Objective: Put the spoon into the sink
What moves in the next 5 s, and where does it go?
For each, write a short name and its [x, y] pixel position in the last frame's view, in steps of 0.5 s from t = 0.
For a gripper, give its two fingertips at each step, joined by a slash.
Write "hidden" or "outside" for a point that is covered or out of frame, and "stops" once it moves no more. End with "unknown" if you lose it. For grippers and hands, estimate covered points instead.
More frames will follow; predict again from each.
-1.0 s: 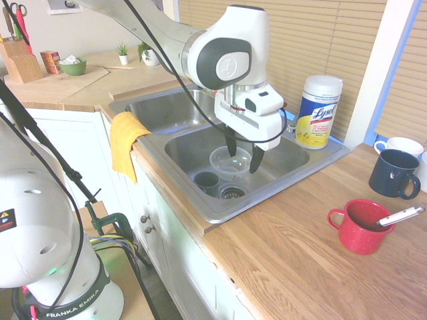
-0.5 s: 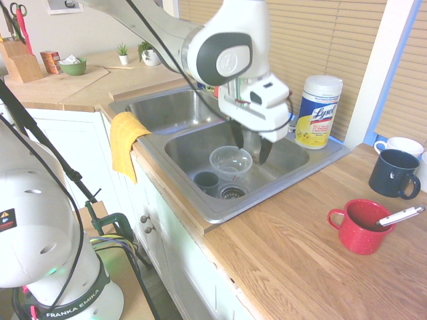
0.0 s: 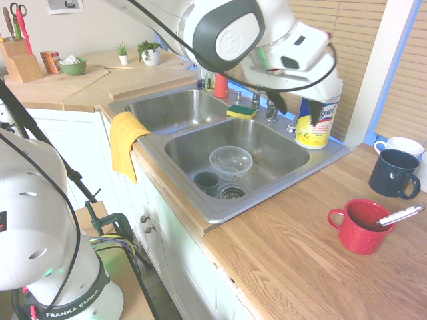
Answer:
white-handled spoon: [391, 220] [391, 220] [391, 220] [391, 220] [391, 220] [393, 225] [394, 231] [391, 209] [349, 165] [276, 149] [245, 159]
red speckled mug: [363, 226] [363, 226] [363, 226] [363, 226] [363, 226] [368, 227] [379, 239] stops
gripper: [320, 123]/[290, 112] [368, 150]/[332, 132] [412, 192]/[372, 166] [424, 223]/[383, 193] [425, 230]/[389, 203] [411, 231]/[394, 217] [410, 224]/[405, 220] [412, 199]/[411, 199] [386, 142]/[385, 141] [272, 126]/[271, 126] [247, 143]/[247, 143]

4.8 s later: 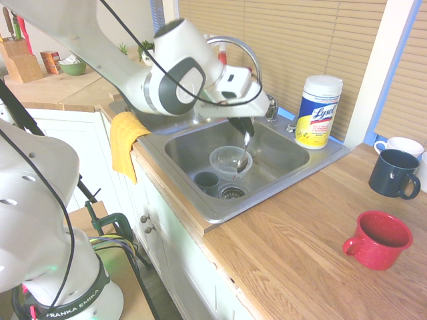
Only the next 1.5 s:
white-handled spoon: [245, 152] [245, 169] [245, 185] [246, 199]
gripper: [253, 129]/[253, 129] [243, 158]/[242, 157] [244, 178]/[244, 178] [253, 181]/[250, 180]

